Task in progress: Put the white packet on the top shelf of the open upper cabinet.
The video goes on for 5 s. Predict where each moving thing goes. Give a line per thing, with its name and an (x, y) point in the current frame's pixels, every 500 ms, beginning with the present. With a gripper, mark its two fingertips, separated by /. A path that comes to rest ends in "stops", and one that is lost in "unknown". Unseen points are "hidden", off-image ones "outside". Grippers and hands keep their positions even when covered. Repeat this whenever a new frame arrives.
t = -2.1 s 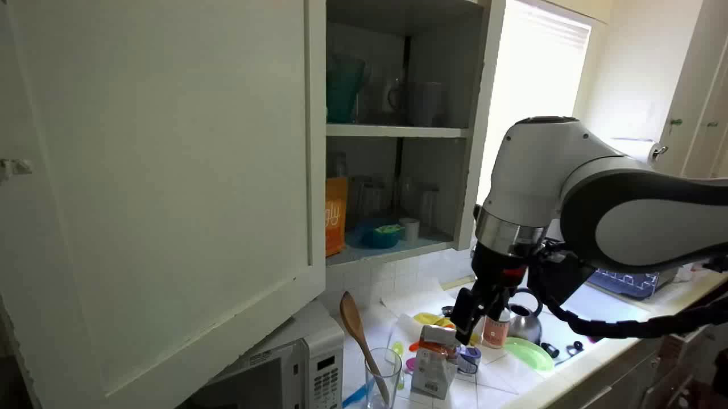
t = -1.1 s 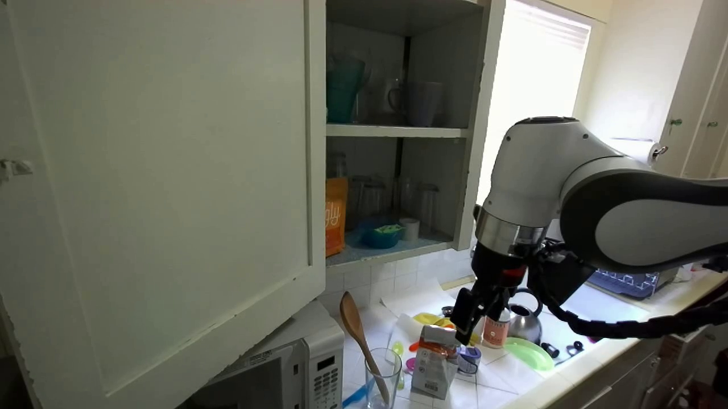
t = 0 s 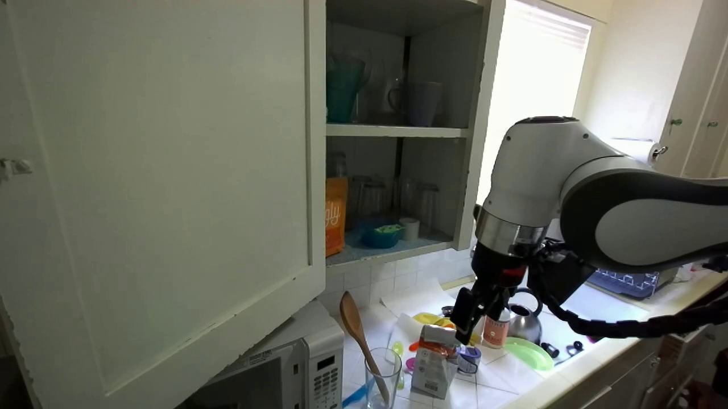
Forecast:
white packet with orange stripe: (435, 362) (435, 362) (435, 362) (435, 362) (435, 362) (435, 362) (435, 362) (433, 362) (431, 362) (435, 357) (452, 344)
gripper: (491, 317)/(463, 340) (502, 313)/(475, 325) (520, 319)/(494, 322) (519, 311)/(495, 320) (486, 294)/(469, 314) (477, 300)/(462, 321) (465, 311)/(454, 333) (456, 327)/(451, 342) (449, 336)/(448, 341) (451, 343)/(451, 344) (472, 337)/(472, 338)

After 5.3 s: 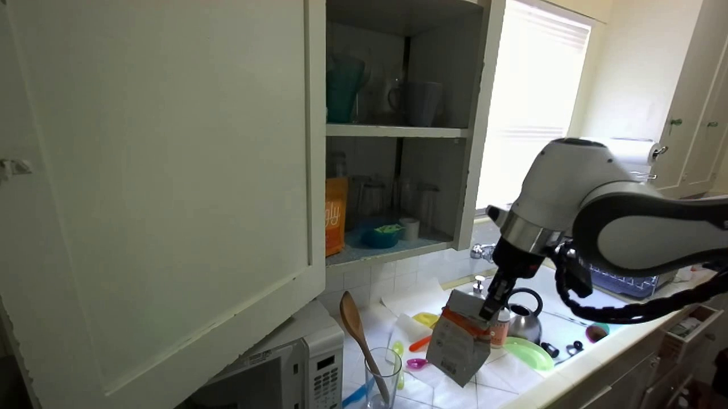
white packet with orange stripe: (461, 337) (474, 231) (488, 125) (484, 130) (470, 109) (441, 87) (412, 65) (396, 74) (381, 84) stops
gripper: (485, 317)/(484, 318) (515, 232)/(514, 233) (525, 116)/(524, 116) (521, 122)/(520, 122) (506, 98)/(505, 98) (481, 58)/(480, 58) (446, 53)/(445, 53) (429, 61)/(428, 62) (432, 53)/(423, 53) (445, 47)/(422, 48) (474, 49)/(450, 49)

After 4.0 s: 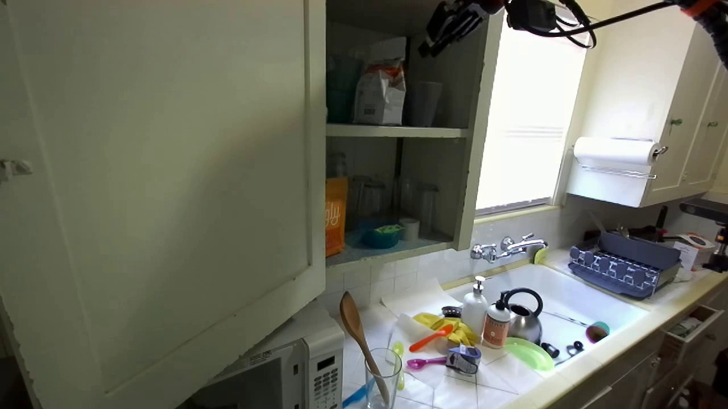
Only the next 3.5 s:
gripper: (432, 53)/(423, 53) (445, 47)/(422, 48) (474, 49)/(450, 49) (494, 79)/(473, 74) (496, 133)/(475, 130) stops

